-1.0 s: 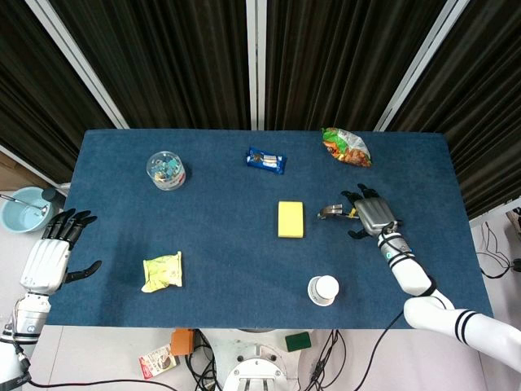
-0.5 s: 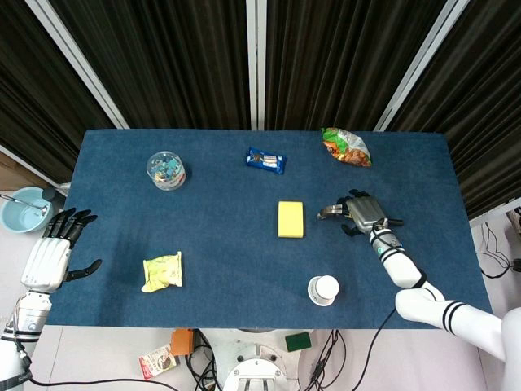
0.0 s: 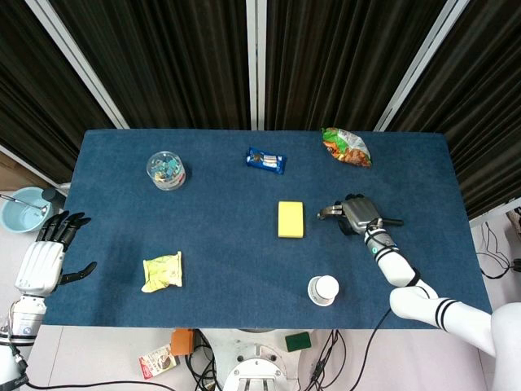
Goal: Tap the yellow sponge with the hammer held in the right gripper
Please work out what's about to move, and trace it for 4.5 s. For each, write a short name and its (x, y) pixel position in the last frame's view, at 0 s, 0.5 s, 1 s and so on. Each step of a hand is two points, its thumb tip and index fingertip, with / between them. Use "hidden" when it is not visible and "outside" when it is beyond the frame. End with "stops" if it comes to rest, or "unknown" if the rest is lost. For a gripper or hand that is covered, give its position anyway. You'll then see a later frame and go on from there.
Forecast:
claw hammer with black handle: (358, 216) (358, 214) (359, 209) (360, 206) (357, 210) (336, 212) (332, 210) (329, 213) (342, 207) (347, 195)
right robot hand: (341, 220)/(336, 204) (344, 218)/(343, 204) (345, 216)/(344, 204) (344, 213)/(340, 204) (338, 214)/(334, 206) (317, 214)/(313, 207) (313, 213)/(309, 205) (311, 217)/(307, 208) (323, 208)/(319, 200) (328, 198)/(325, 191)

